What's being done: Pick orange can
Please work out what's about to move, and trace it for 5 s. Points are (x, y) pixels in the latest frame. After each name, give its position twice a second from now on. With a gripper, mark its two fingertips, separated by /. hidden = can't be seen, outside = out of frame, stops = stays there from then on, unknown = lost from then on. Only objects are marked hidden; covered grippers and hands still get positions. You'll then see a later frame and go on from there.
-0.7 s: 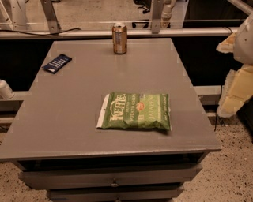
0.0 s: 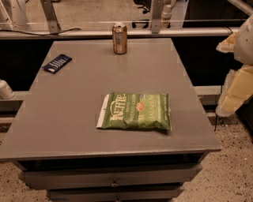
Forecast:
robot gripper: (221, 113)/(217, 49) (203, 103)/(209, 47) (182, 90)/(195, 44) (161, 78)/(179, 42) (155, 75)/(175, 43) (147, 69)/(170, 42) (139, 60)/(164, 37) (130, 50)/(155, 31) (120, 46)/(144, 28) (112, 42)/(135, 27) (113, 39)/(128, 29)

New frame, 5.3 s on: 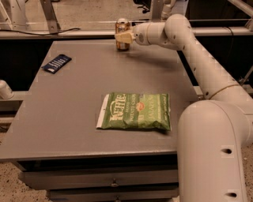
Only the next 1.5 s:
orange can: (123, 34) (121, 31) (120, 27) (120, 24)
robot gripper: (116, 37)/(125, 30) (115, 35)/(125, 27) (113, 31)/(124, 22) (113, 28)/(123, 19)

